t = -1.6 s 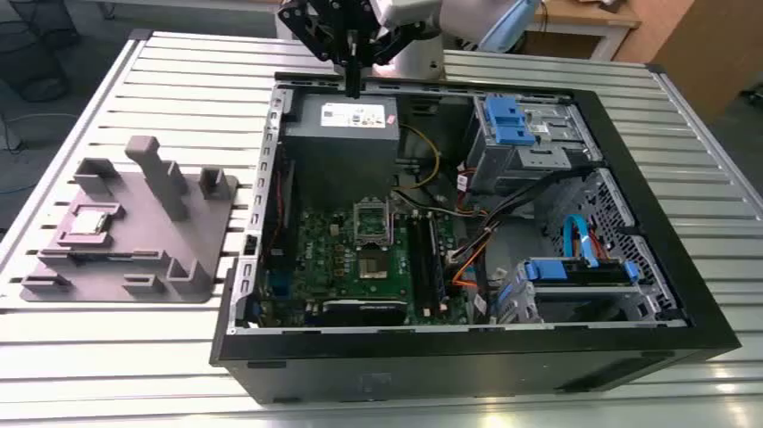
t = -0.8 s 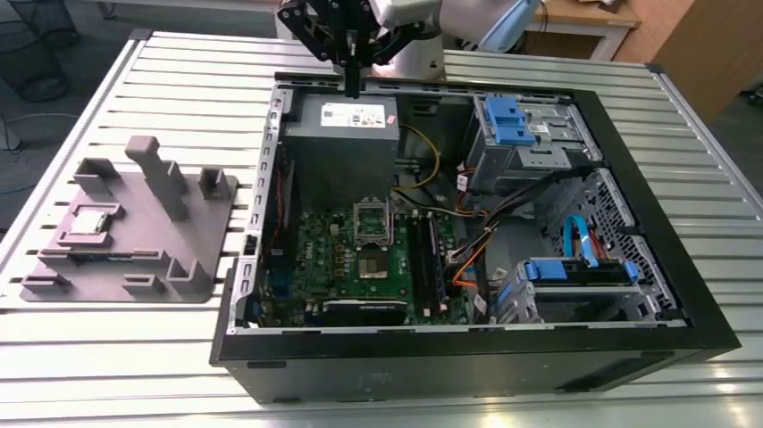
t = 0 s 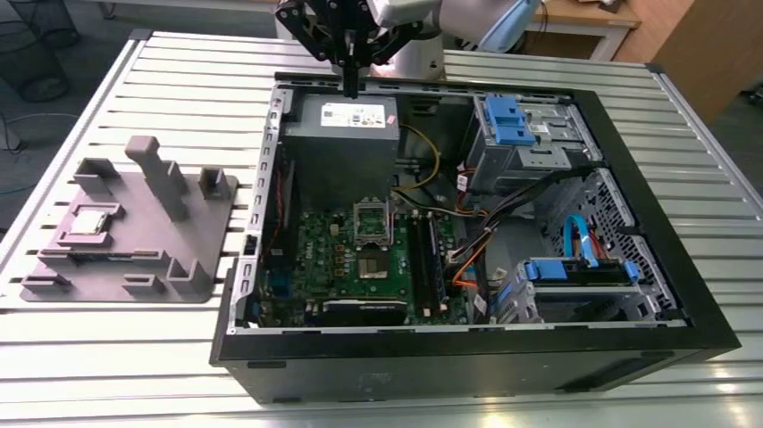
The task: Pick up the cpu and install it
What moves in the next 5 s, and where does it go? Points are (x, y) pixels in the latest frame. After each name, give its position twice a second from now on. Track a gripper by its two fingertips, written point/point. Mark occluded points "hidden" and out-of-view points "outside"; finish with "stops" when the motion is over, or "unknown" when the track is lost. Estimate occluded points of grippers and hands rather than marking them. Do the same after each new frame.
gripper: (353, 102)/(353, 102) (353, 102)/(352, 102) (348, 102)/(348, 102) (347, 102)/(347, 102) (347, 102)/(346, 102) (345, 102)/(344, 102) (344, 102)/(344, 102) (341, 102)/(340, 102) (340, 102)/(340, 102) (339, 102)/(338, 102) (327, 102)/(326, 102)

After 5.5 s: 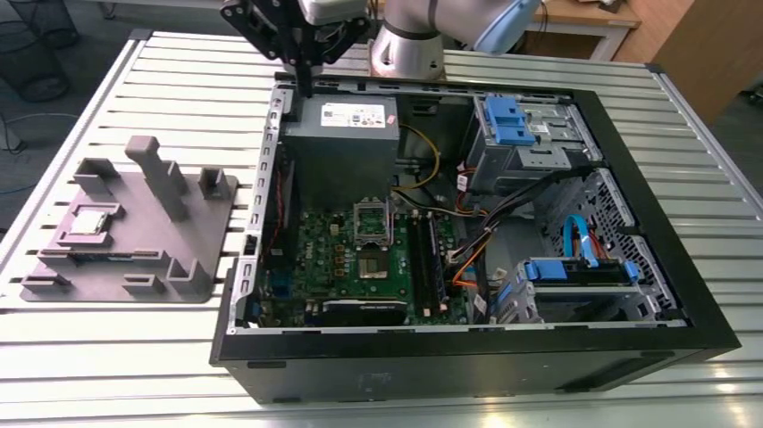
gripper: (311, 103)/(310, 103) (294, 103)/(293, 103) (276, 103)/(276, 103) (259, 103)/(258, 103) (246, 102)/(245, 102) (245, 102)/(244, 102) (243, 103)/(243, 102) (243, 102)/(242, 102) (243, 102)/(242, 102) (241, 103)/(240, 103) (229, 104)/(228, 104)

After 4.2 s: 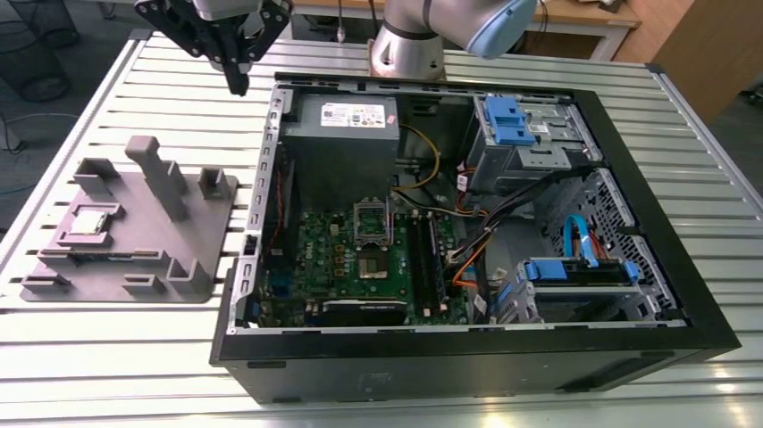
gripper: (243, 103)/(242, 102) (237, 103)/(236, 103) (222, 104)/(222, 104) (202, 106)/(201, 106) (180, 107)/(179, 107) (158, 109)/(157, 109) (136, 110)/(136, 110) (115, 113)/(115, 113) (101, 117)/(100, 117) (90, 122)/(89, 122) (80, 127)/(80, 127)

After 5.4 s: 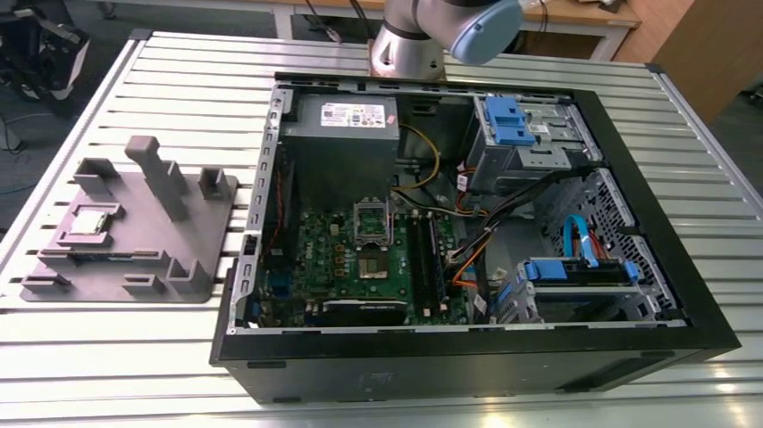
gripper: (73, 132)/(72, 132) (67, 138)/(66, 138) (63, 145)/(62, 145) (54, 157)/(53, 157) (52, 165)/(52, 165) (54, 174)/(53, 174) (56, 183)/(55, 183) (58, 191)/(57, 191) stops

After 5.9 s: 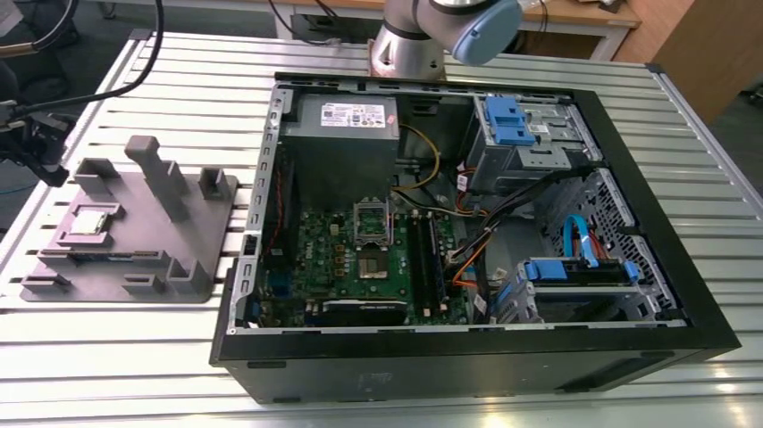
gripper: (64, 199)/(64, 199) (68, 205)/(67, 205) (71, 211)/(71, 211) (75, 216)/(75, 216) (79, 220)/(78, 220) (82, 224)/(81, 224) (84, 227)/(84, 227) (84, 229)/(84, 229) (87, 233)/(87, 233) stops

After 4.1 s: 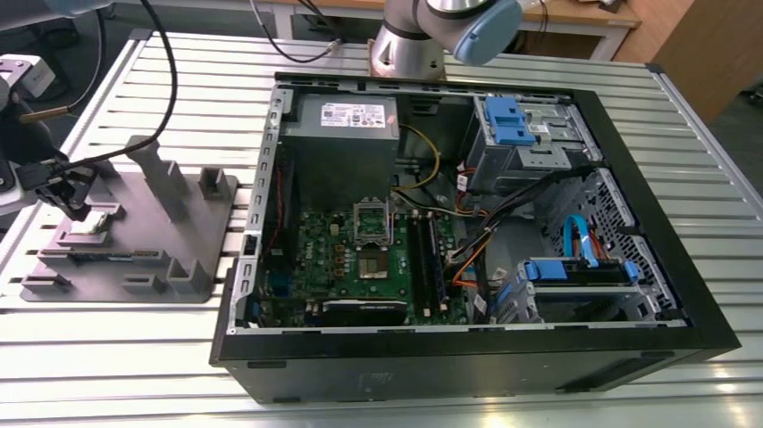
gripper: (88, 233)/(87, 233) (88, 233)/(88, 233) (89, 234)/(88, 234) (89, 234)/(88, 234) (89, 234)/(89, 234) (89, 234)/(88, 234) (94, 234)/(84, 234) (103, 234)/(74, 233) (105, 234)/(71, 233) stops

